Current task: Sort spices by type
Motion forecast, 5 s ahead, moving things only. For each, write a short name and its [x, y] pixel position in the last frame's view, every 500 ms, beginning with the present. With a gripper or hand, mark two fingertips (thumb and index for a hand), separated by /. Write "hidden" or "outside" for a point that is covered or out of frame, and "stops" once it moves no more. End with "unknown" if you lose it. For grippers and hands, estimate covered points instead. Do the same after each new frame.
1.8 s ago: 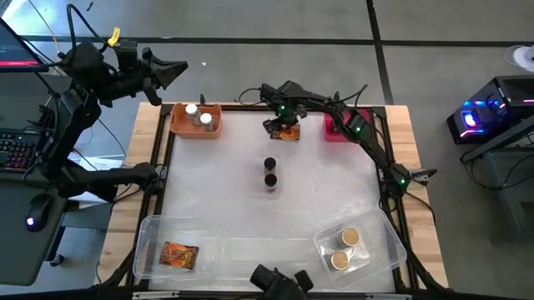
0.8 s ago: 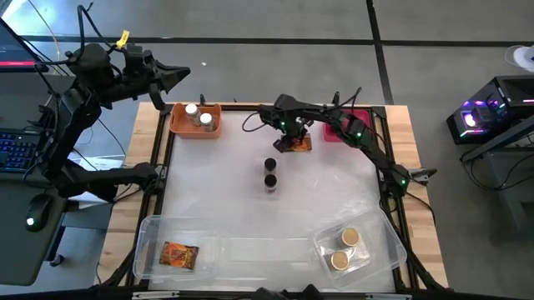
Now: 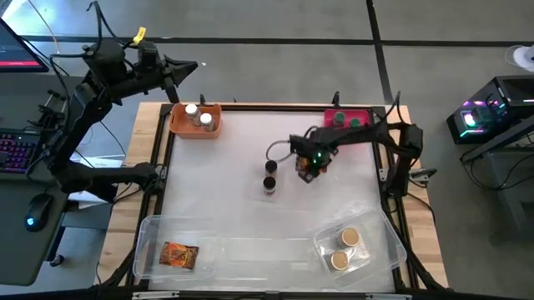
orange spice packet: [311, 167] [315, 182] [318, 196] [320, 197] [320, 195] [308, 187] [275, 179] [229, 196] [189, 217] [186, 227] [199, 220]
robot's left gripper: [197, 64]/[197, 64] [202, 63]/[202, 63] [202, 63]/[202, 63] [202, 63]/[202, 63] [202, 63]/[202, 63] [184, 52]/[184, 52] [188, 81]/[188, 81] [170, 102]/[170, 102] [163, 99]/[163, 99] [129, 103]/[129, 103] [215, 93]/[211, 102]
robot's right gripper: [314, 174]/[319, 169] [326, 197]/[327, 190] [310, 204]/[310, 196] [307, 208]/[306, 200] [307, 201]/[307, 200] [308, 190]/[308, 189] [260, 155]/[260, 155] [230, 187]/[230, 187] [190, 208]/[190, 208] [186, 219]/[186, 219] [196, 216]/[196, 216]

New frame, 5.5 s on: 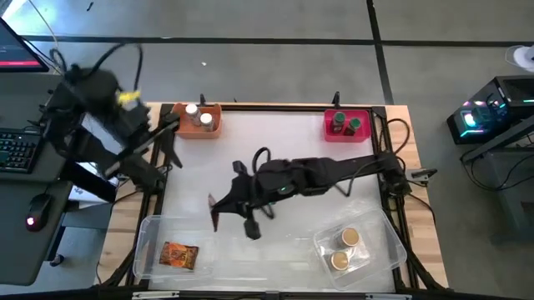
orange spice packet: [213, 212] [213, 232] [215, 243] [217, 247] [218, 248] [214, 245] [193, 208] [183, 237] [182, 250] [187, 246] [189, 244]
robot's left gripper: [184, 166]/[170, 177] [192, 198]/[178, 211] [218, 226]/[200, 241] [221, 233]/[203, 247] [220, 238]/[209, 247] [210, 235]/[209, 235] [182, 207]/[182, 207] [170, 246]/[170, 246] [174, 242]/[174, 242] [172, 245]/[173, 253] [182, 204]/[183, 211]
robot's right gripper: [212, 209]/[212, 209] [217, 226]/[217, 226] [220, 238]/[220, 238] [222, 242]/[222, 242] [223, 245]/[223, 245] [218, 233]/[216, 227] [232, 218]/[231, 204] [226, 183]/[229, 171] [226, 184]/[228, 173] [229, 186]/[231, 175] [238, 184]/[240, 172]

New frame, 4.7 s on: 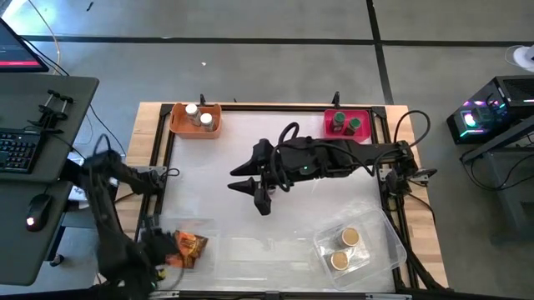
robot's left gripper: [165, 239]/[166, 249] [184, 165]/[185, 166] [215, 178]/[215, 178] [213, 140]/[213, 140] [218, 144]/[218, 144] [218, 150]/[218, 150] [218, 150]/[218, 150] [217, 150]/[217, 150] [213, 151]/[213, 151] [208, 149]/[208, 149] [206, 151]/[206, 151]
robot's right gripper: [229, 185]/[231, 174] [250, 187]/[251, 179] [272, 190]/[272, 189] [285, 163]/[285, 163] [290, 153]/[290, 153] [294, 160]/[294, 160] [325, 163]/[325, 163] [324, 167]/[324, 167] [325, 175]/[325, 175] [324, 178]/[324, 178] [332, 175]/[332, 175]

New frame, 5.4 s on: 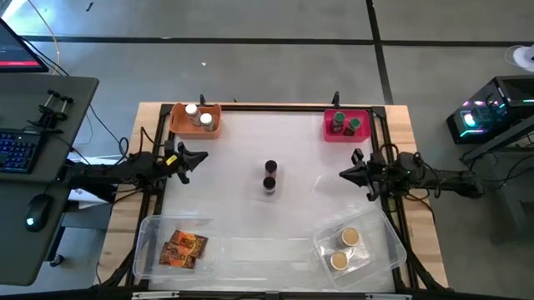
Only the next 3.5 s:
human hand: outside outside outside outside [11, 203]/[28, 192] [14, 206]/[29, 194] [18, 212]/[30, 198] [18, 212]/[32, 198]
robot's left gripper: [208, 154]/[208, 154] [208, 154]/[208, 154] [210, 174]/[210, 174] [209, 178]/[209, 178] stops

